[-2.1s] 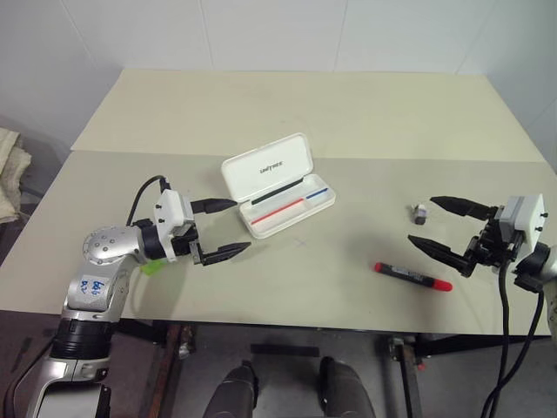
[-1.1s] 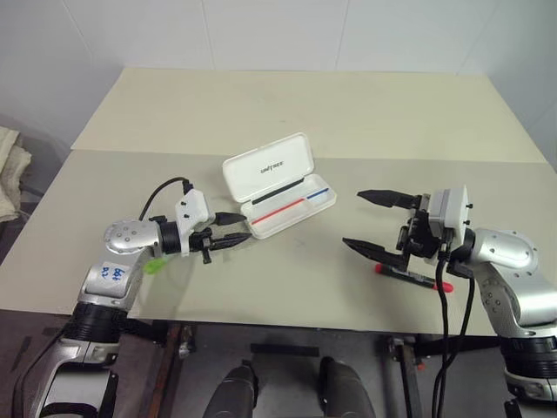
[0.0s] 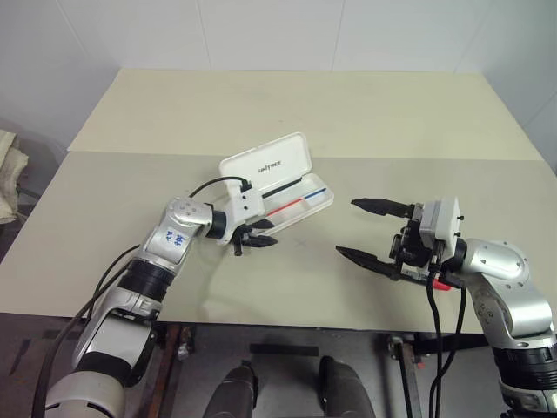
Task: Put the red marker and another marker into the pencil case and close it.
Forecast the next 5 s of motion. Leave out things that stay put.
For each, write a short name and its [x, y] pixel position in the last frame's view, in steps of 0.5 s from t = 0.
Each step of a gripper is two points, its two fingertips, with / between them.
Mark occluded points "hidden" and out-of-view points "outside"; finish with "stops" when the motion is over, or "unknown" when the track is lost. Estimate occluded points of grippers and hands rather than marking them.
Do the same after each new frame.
white pencil case: [278, 185] [289, 192] [303, 201] [304, 209] [304, 209] [304, 209] [304, 209] [298, 209] [295, 208] [293, 208] [289, 208]
red and black marker: [413, 276] [414, 278] [416, 280] [413, 276] [413, 276] [413, 276] [413, 276] [402, 268] [390, 264] [353, 241] [308, 221]
small eraser in dark sleeve: hidden hidden hidden hidden hidden [419, 212] [419, 212] [411, 209] [407, 208] hidden hidden
left gripper: [275, 226]/[278, 241] [276, 232]/[279, 245] [277, 239]/[280, 248] [277, 248]/[278, 256] [294, 245]/[292, 286] [289, 250]/[288, 292] [301, 238]/[302, 284] [278, 230]/[279, 279] [252, 234]/[253, 282] [235, 231]/[239, 278] [225, 229]/[231, 274]
right gripper: [351, 201]/[335, 246] [351, 199]/[335, 245] [350, 196]/[334, 242] [348, 199]/[333, 245] [346, 199]/[331, 246] [362, 210]/[346, 252] [402, 245]/[389, 280] [405, 255]/[395, 281] [386, 257]/[381, 271] [348, 234]/[346, 246] [303, 215]/[303, 226]

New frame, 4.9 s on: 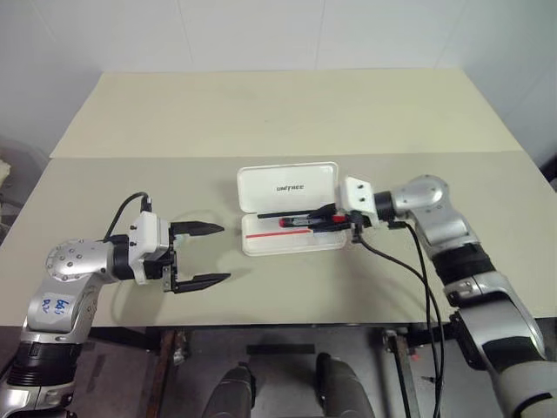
red and black marker: [312, 221] [289, 218] [285, 225] [283, 220] [285, 218] stops
green highlighter: [158, 254] hidden hidden hidden [147, 259] [151, 256] [154, 259] [180, 257] [233, 244] [280, 235] [278, 238]
left gripper: [225, 229]/[231, 274] [225, 230]/[234, 274] [225, 229]/[235, 273] [203, 228]/[220, 268] [144, 236]/[176, 263] [123, 251]/[155, 268] [149, 253]/[168, 267] [176, 251]/[188, 261] [229, 237]/[237, 251] [277, 227]/[280, 245] [275, 230]/[279, 247]
right gripper: [307, 216]/[307, 227] [285, 212]/[285, 223] [278, 210]/[280, 230] [285, 203]/[291, 245] [319, 218]/[322, 261] [340, 222]/[341, 264] [337, 214]/[337, 258] [341, 215]/[339, 259] [350, 222]/[345, 266] [359, 230]/[350, 273] [361, 230]/[350, 273]

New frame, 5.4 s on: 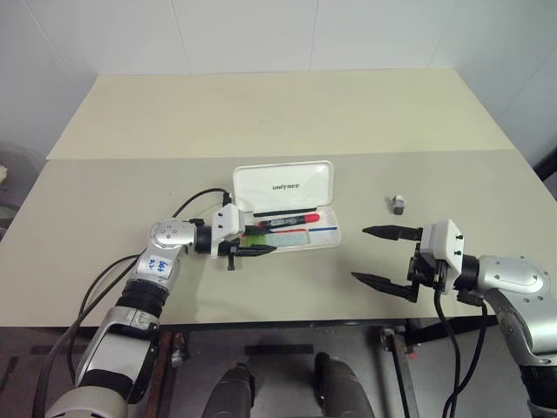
small eraser in dark sleeve: [398, 205] [398, 205] [398, 205] [398, 205] [396, 205] [393, 205] [391, 203] [394, 192] [346, 192] [307, 224] [311, 229]
left gripper: [273, 232]/[278, 248] [272, 230]/[277, 246] [277, 220]/[282, 253] [273, 218]/[278, 258] [252, 216]/[258, 257] [240, 208]/[248, 251] [229, 197]/[241, 239] [226, 184]/[240, 227] [225, 184]/[240, 226] [229, 191]/[243, 233] [230, 194]/[243, 236]
right gripper: [362, 231]/[351, 273] [362, 230]/[351, 273] [361, 228]/[349, 270] [376, 207]/[350, 235] [411, 191]/[364, 199] [414, 188]/[370, 190] [402, 195]/[379, 197] [401, 189]/[388, 190] [351, 187]/[340, 195] [309, 217]/[305, 229] [312, 222]/[308, 234]

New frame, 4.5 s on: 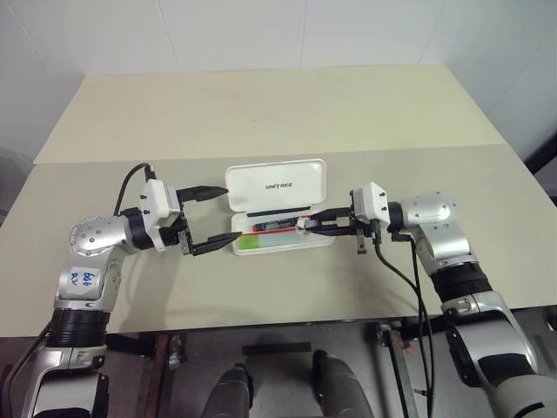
small eraser in dark sleeve: [307, 224] [311, 229] [312, 232] [312, 233] [315, 233] [314, 233] [316, 233] stops
left gripper: [229, 191]/[243, 233] [230, 194]/[243, 236] [229, 195]/[243, 237] [231, 196]/[245, 238] [248, 206]/[256, 241] [279, 219]/[277, 225] [304, 221]/[303, 226] [314, 226]/[314, 231] [312, 227]/[312, 231] [293, 227]/[293, 231] [221, 215]/[223, 218]
right gripper: [309, 217]/[305, 229] [312, 222]/[308, 234] [311, 216]/[311, 239] [309, 204]/[312, 243] [338, 204]/[339, 246] [360, 200]/[357, 243] [365, 205]/[358, 247] [373, 204]/[363, 247] [374, 204]/[362, 247] [368, 205]/[356, 247] [361, 206]/[351, 247]

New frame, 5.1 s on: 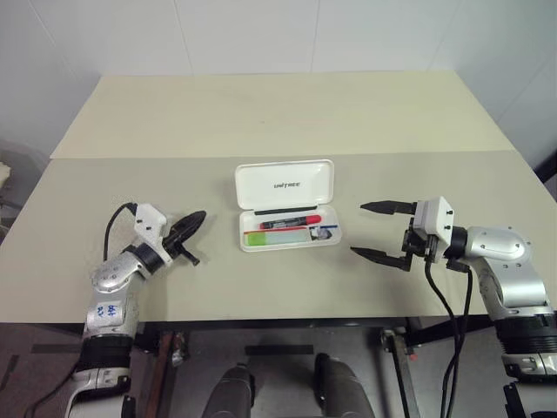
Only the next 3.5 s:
white pencil case: [287, 206] [286, 206] [287, 211] [289, 221] [291, 231] [298, 235] [288, 235] [290, 235]
left gripper: [205, 212]/[206, 215] [226, 189]/[229, 193] [245, 197]/[246, 201] [263, 215]/[264, 218] [281, 232]/[282, 235] [298, 250]/[298, 253] [275, 216]/[276, 220] [225, 218]/[237, 254]
right gripper: [359, 206]/[350, 247] [359, 207]/[348, 248] [361, 207]/[349, 248] [364, 206]/[351, 247] [367, 205]/[353, 245] [369, 205]/[352, 246] [370, 211]/[353, 249] [389, 205]/[366, 241]

